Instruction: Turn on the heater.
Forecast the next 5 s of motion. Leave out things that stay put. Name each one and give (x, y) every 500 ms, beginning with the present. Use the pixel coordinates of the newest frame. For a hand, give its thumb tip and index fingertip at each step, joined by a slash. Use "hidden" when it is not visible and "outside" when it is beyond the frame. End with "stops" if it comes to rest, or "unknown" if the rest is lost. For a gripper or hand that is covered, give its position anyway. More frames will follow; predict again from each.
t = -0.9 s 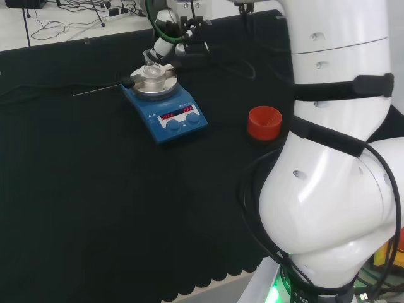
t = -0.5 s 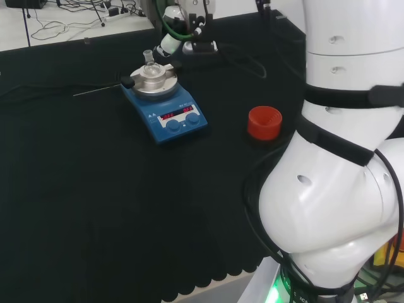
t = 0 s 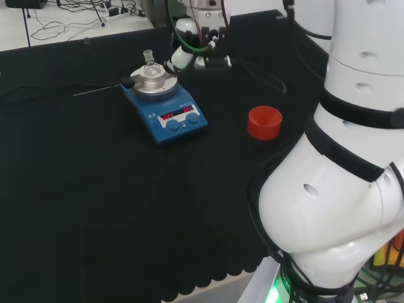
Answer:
five-fingered robot hand: (169, 68)/(173, 51) (178, 94)/(181, 76) (183, 109)/(184, 90) (187, 118)/(180, 102) (187, 125)/(176, 112) (187, 131)/(174, 117) (188, 134)/(174, 119) (189, 135)/(174, 119) stops

